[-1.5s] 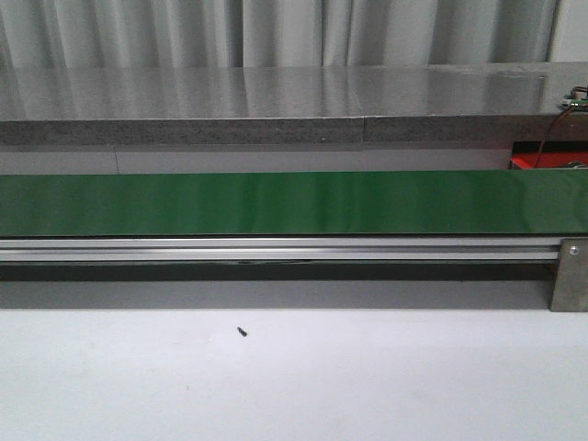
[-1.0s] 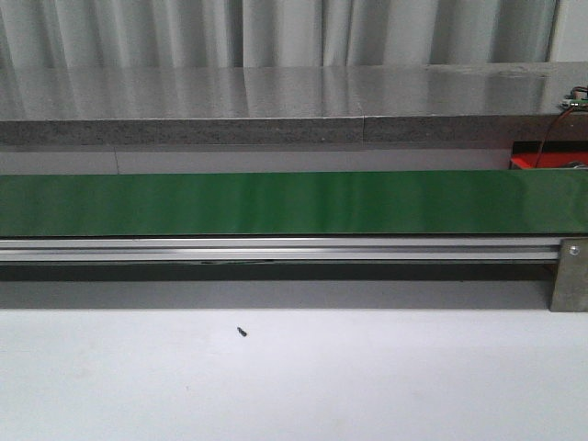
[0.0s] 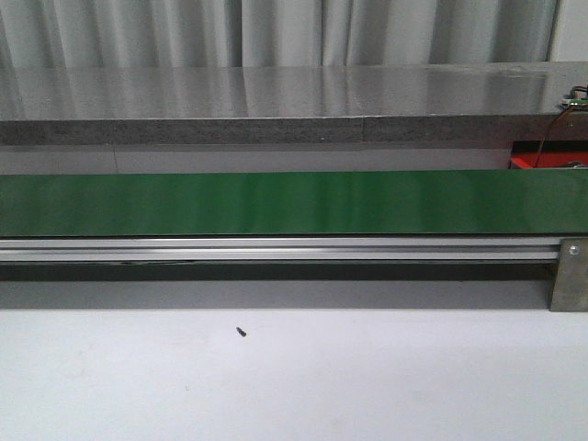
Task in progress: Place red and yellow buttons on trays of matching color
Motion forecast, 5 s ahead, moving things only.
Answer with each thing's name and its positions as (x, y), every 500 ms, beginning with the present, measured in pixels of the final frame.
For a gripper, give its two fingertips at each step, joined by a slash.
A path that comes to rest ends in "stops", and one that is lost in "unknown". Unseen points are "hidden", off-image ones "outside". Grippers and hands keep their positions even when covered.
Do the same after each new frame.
red push button: hidden hidden hidden hidden (8, 175) (37, 173) (66, 172) (100, 172) (136, 172) (172, 171) (207, 171)

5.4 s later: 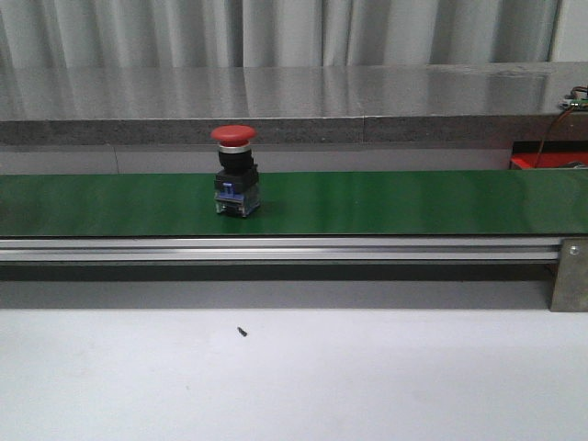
red push button: (236, 171) (275, 171) (315, 170) (356, 170) (394, 170) (434, 169) (471, 168) (508, 167) (531, 153) hidden hidden
red push button: hidden hidden (12, 172) (44, 172) (80, 171) (117, 171) (152, 170) (188, 170) (220, 170) (254, 170) (289, 169)
robot's right gripper: outside outside outside outside outside outside (510, 61)/(582, 70) (461, 134)/(528, 137) (496, 144)/(533, 147) outside outside

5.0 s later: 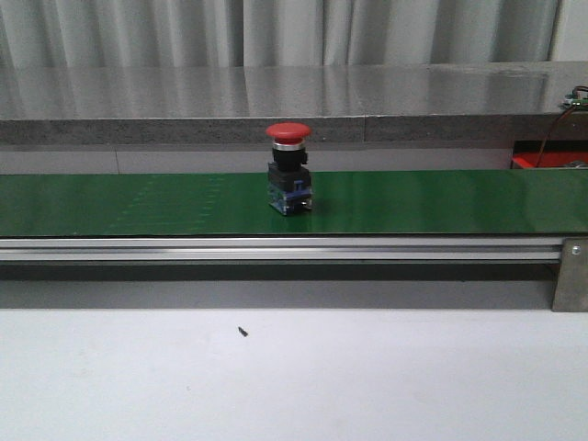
red push button: (289, 169) (327, 168) (361, 168) (393, 168) (430, 166) (459, 159) (503, 135) (581, 74) (576, 128) (579, 141) (583, 154)
robot's right gripper: outside outside outside (566, 109)/outside (448, 123)/(499, 126) (429, 149)/(467, 149) (466, 102)/(494, 103) (573, 47)/outside (557, 122)/(582, 124) (569, 146)/outside (566, 149)/outside

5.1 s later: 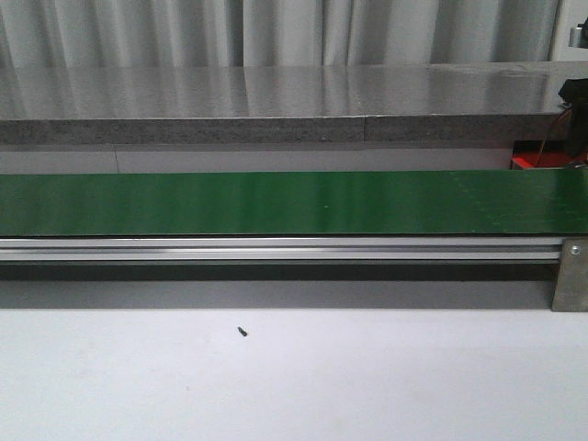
robot's right gripper: (564, 149)/outside (576, 82)/outside outside outside outside outside stops

